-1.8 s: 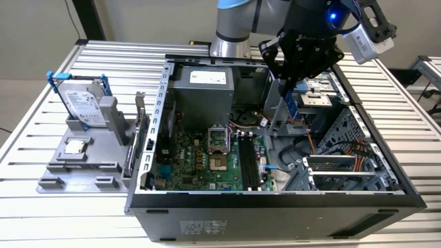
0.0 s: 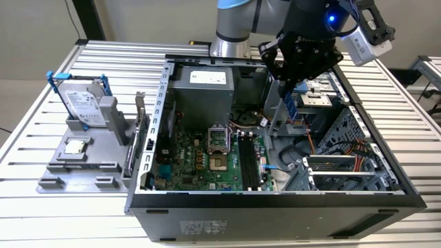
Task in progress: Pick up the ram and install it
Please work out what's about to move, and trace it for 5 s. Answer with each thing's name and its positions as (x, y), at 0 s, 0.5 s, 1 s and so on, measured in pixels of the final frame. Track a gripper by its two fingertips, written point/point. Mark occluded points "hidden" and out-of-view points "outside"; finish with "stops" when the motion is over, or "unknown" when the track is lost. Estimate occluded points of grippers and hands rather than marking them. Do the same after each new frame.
blue RAM stick: (286, 95) (286, 96) (285, 96) (285, 97) (284, 98) (284, 99) (283, 100) (282, 102) (282, 103) stops
gripper: (284, 94)/(284, 94) (284, 94)/(284, 94) (283, 95)/(283, 95) (283, 96)/(283, 96) (283, 97)/(283, 97) (282, 98)/(282, 98) (281, 99)/(281, 99) (281, 100)/(281, 100) (280, 102)/(280, 102) stops

